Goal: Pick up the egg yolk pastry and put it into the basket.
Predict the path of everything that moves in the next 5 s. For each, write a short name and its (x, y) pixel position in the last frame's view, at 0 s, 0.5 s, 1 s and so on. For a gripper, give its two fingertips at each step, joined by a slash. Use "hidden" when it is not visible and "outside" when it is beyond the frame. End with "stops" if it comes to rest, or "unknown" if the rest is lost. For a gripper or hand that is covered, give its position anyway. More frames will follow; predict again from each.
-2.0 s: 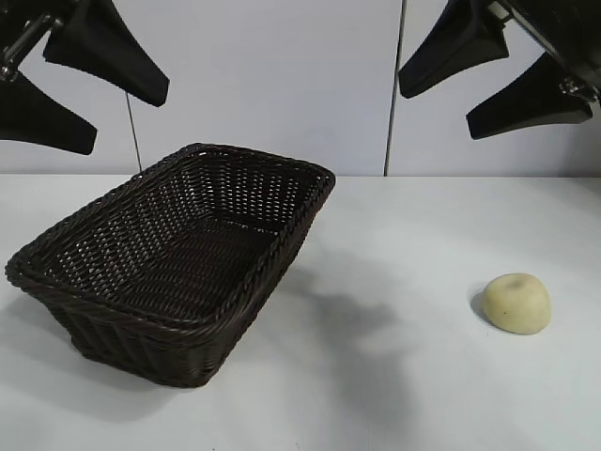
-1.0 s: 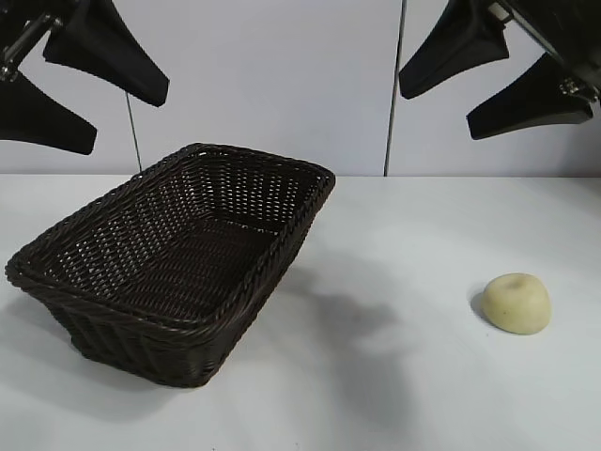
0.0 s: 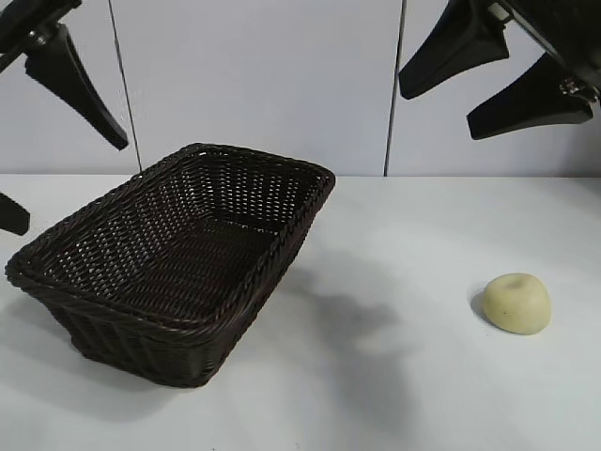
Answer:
dark brown wicker basket: (175, 265) (175, 265) (175, 265) (180, 266) (198, 268) (217, 271) (232, 252) (242, 218) (266, 218) (278, 258) (276, 275)
robot's left gripper: (47, 222)/(113, 169) outside/(79, 187) (25, 303)/(99, 254) (56, 361)/(120, 311) (80, 364)/(124, 328) (98, 351)/(108, 342) (102, 314)/(113, 306) (110, 258)/(121, 251) (123, 238)/(134, 234) (153, 241)/(162, 239) (156, 259)/(165, 257)

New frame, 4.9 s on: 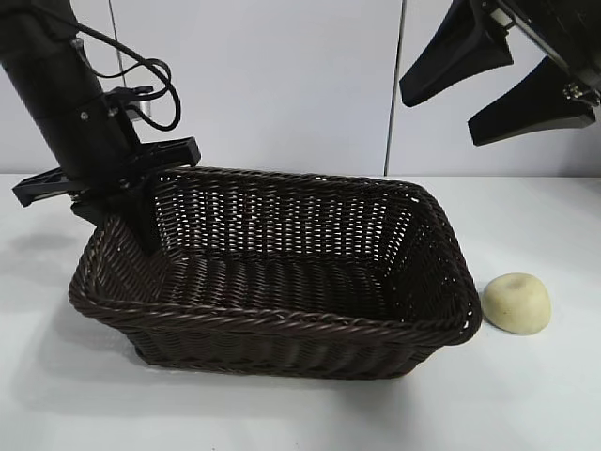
robot's left gripper: (155, 259)/(164, 257) (159, 255)/(167, 254) (141, 255)/(190, 247) (96, 169)/(148, 169) outside/(33, 156) outside/(1, 134) outside outside stops
robot's right gripper: (412, 108)/(459, 138) (413, 109)/(459, 138) (413, 109)/(459, 138) (413, 111)/(459, 140) (412, 114)/(458, 143) (413, 114)/(459, 143) (412, 117)/(459, 146) (412, 118)/(459, 147) (412, 118)/(459, 147) (413, 118)/(459, 148) (430, 136)/(481, 168)

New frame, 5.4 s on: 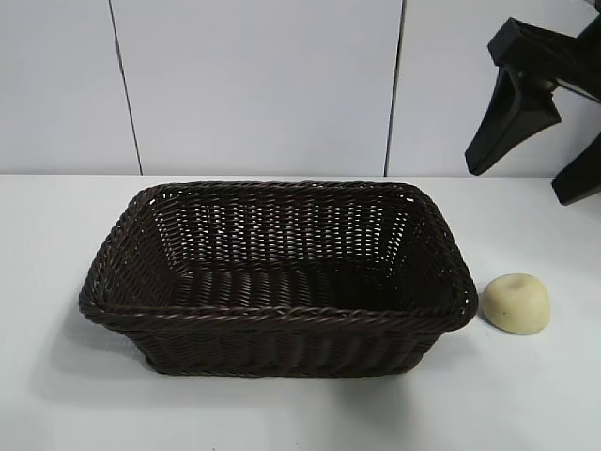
pale yellow egg yolk pastry: (516, 303) (516, 303) (516, 303) (516, 303) (518, 303) (521, 285) (532, 181) (427, 158) (296, 140) (274, 209) (266, 256)
robot's right gripper: (484, 180)/(545, 203) (562, 140)/outside (571, 197)/outside (516, 264)/(570, 288) (508, 294)/(552, 316) (528, 306)/(530, 307) (532, 177)/(534, 178) (463, 143)/(465, 144) (294, 128)/(296, 130) (261, 195)/(263, 196) (264, 243)/(267, 244)

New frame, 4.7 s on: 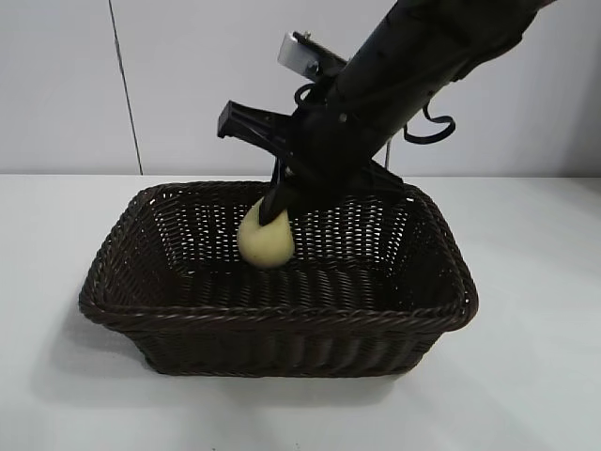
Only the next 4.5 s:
pale yellow egg yolk pastry: (266, 234) (267, 268) (265, 284) stops
robot's right gripper: (263, 225)/(265, 226) (259, 243)/(272, 248) (227, 221)/(278, 238) (330, 164)/(381, 168) (483, 153)/(536, 153) (554, 158)/outside outside outside stops

